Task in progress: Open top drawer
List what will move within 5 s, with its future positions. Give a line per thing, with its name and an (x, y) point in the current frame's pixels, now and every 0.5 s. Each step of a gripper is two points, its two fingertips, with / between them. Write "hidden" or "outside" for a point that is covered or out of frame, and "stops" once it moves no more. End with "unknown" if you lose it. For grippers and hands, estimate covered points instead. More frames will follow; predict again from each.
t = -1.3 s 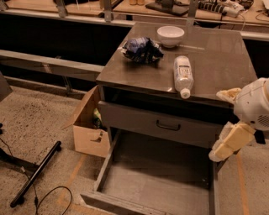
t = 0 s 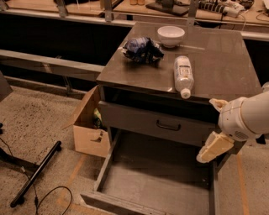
gray top drawer: (172, 117) (172, 117) (172, 117) (172, 117) (172, 117) (172, 118) (172, 121) (171, 125) stops
robot gripper: (210, 101)/(199, 160) (209, 104)/(201, 161) (208, 107)/(203, 162) (204, 109)/(201, 161) (201, 112)/(200, 157) (199, 117)/(199, 152) (198, 123)/(197, 144) (197, 130)/(196, 142) (197, 131)/(196, 142) (206, 129)/(205, 144) (216, 117)/(213, 148)

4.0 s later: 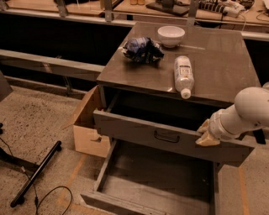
gray top drawer: (171, 125) (171, 126) (171, 126) (171, 126) (171, 126) (171, 126) (171, 126) (171, 126) (171, 126) (170, 129) (169, 136)
robot gripper: (197, 131)/(196, 142) (206, 129)/(205, 144) (216, 117)/(213, 148) (221, 109)/(218, 147) (218, 121)/(216, 131) (211, 121)/(209, 129) (203, 121)/(202, 126) (197, 122)/(197, 125) (195, 125)/(195, 128) (199, 132)/(199, 135) (204, 147)/(204, 151)

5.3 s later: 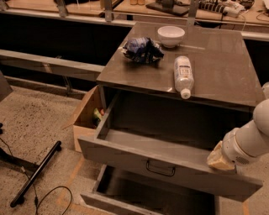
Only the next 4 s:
gray top drawer: (168, 142) (167, 145) (167, 149) (167, 149) (167, 149) (167, 149) (166, 151) (165, 154) (165, 157)
robot gripper: (208, 159)/(207, 163) (208, 160)/(208, 164) (209, 160)/(208, 165) (207, 163)/(207, 167) (205, 166)/(205, 170) (205, 171)/(205, 175) (210, 181)/(209, 185) (216, 190)/(216, 195) (219, 194)/(219, 200)

